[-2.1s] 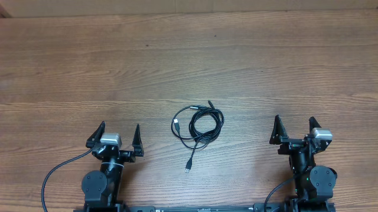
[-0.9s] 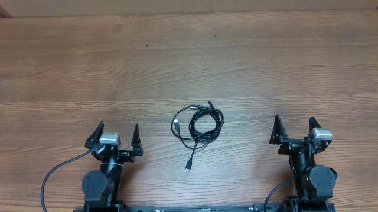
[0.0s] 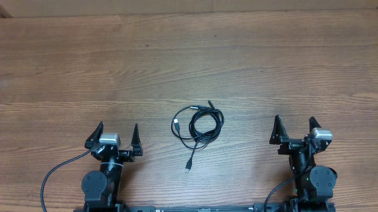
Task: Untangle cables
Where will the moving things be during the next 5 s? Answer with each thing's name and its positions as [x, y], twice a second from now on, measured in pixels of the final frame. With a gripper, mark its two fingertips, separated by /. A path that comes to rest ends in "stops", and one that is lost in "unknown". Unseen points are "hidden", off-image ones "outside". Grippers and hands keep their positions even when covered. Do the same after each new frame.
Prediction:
robot's left gripper: [105, 123]/[136, 125] [105, 123]/[136, 124] [108, 125]/[138, 127] [108, 126]/[139, 127] [113, 127]/[143, 130] [114, 130]/[144, 134] [138, 123]/[162, 130] [148, 127]/[168, 129] [162, 129]/[184, 129] [183, 132]/[202, 118] [207, 150]/[214, 124]

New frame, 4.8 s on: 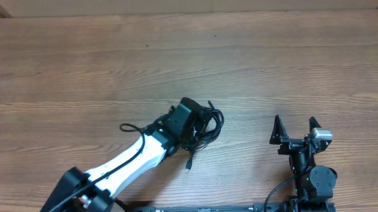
black tangled cable bundle: [201, 127] [202, 128] [204, 120] [175, 132] [172, 140] [171, 146] [176, 151] [181, 151] [185, 148] [194, 138] [194, 142]
robot's left gripper: [198, 136]/[211, 112] [209, 151]/[214, 130] [195, 136]/[195, 136] [163, 147]/[164, 147] [162, 151]/[162, 151] [159, 160]/[159, 160] [163, 163]/[163, 163] [171, 162]/[171, 162] [173, 158]/[174, 158] [181, 150]/[181, 150] [186, 139]/[186, 139]

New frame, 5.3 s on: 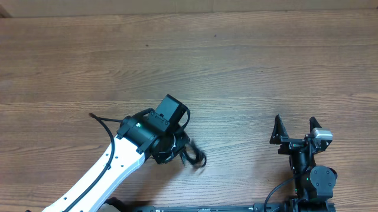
black tangled cable bundle: [189, 152] [181, 156] [181, 156] [181, 154] [181, 150] [182, 147] [183, 146] [182, 147] [181, 147] [184, 149] [194, 146]
robot's left gripper: [180, 148]/[182, 147] [180, 155]/[180, 155] [161, 178]/[174, 167] [164, 180]/[171, 172] [162, 171]/[169, 163] [164, 165]/[176, 155] [162, 162]/[172, 155] [167, 158]/[168, 157] [168, 157]/[169, 157] [169, 163]/[169, 163] [182, 159]/[182, 159]

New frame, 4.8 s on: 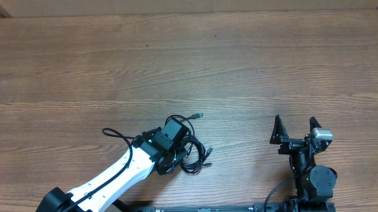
black tangled cable bundle: [190, 149] [201, 141] [199, 145] [192, 147] [188, 148] [187, 151] [193, 158] [211, 173] [217, 183] [214, 181] [211, 184]
robot's left gripper: [177, 159]/[177, 159] [190, 151]/[190, 151] [188, 149]/[188, 149] [177, 151]/[177, 151] [174, 151]/[174, 150] [172, 154]/[173, 154] [178, 160]/[179, 160] [200, 178]/[200, 178] [204, 187]/[205, 187] [201, 184]/[201, 184] [197, 188]/[198, 188]

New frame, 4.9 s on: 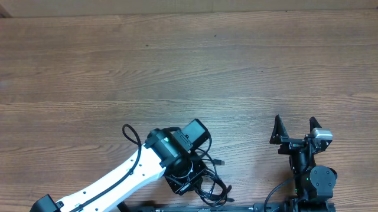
black tangled cable bundle: [211, 184] [209, 184] [208, 182] [209, 180] [202, 163] [195, 129] [190, 116] [183, 122] [178, 121] [179, 119] [182, 118]
robot's left gripper: [198, 188]/[198, 187] [195, 186]/[195, 186] [194, 185]/[195, 184] [196, 183]/[196, 183] [195, 172]/[195, 172] [181, 121]/[181, 121] [189, 115]/[189, 115] [167, 125]/[188, 120] [143, 142]/[160, 128] [158, 144]/[169, 132] [163, 142]/[170, 131]
robot's right gripper: [280, 116]/[311, 118] [280, 116]/[311, 118] [280, 116]/[311, 118] [279, 116]/[311, 118] [250, 133]/[262, 127] [246, 141]/[249, 136] [238, 143]/[238, 145] [227, 150]/[234, 160] [228, 150]/[238, 161] [230, 150]/[240, 162] [231, 149]/[241, 162]

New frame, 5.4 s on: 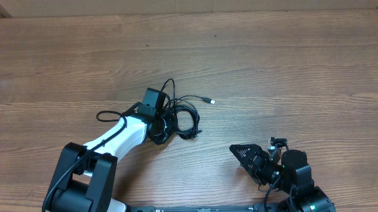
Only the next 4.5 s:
black tangled cable bundle: [184, 117] [190, 123] [197, 129] [204, 134] [207, 131] [209, 124] [207, 124] [204, 134] [205, 136] [208, 133]
robot's left gripper: [174, 131]/[174, 130] [185, 143]/[185, 143] [197, 151]/[198, 151] [201, 151]/[201, 151] [203, 146]/[204, 146] [207, 137]/[207, 137] [207, 141]/[207, 140] [168, 113]/[168, 113] [188, 126]/[188, 125] [187, 161]/[195, 140]
robot's right gripper: [232, 149]/[242, 162] [230, 150]/[241, 163] [230, 154]/[238, 164] [228, 154]/[234, 162] [230, 140]/[236, 148] [207, 138]/[214, 142] [217, 124]/[217, 125] [217, 141]/[218, 141] [216, 139]/[216, 140] [223, 138]/[223, 139]

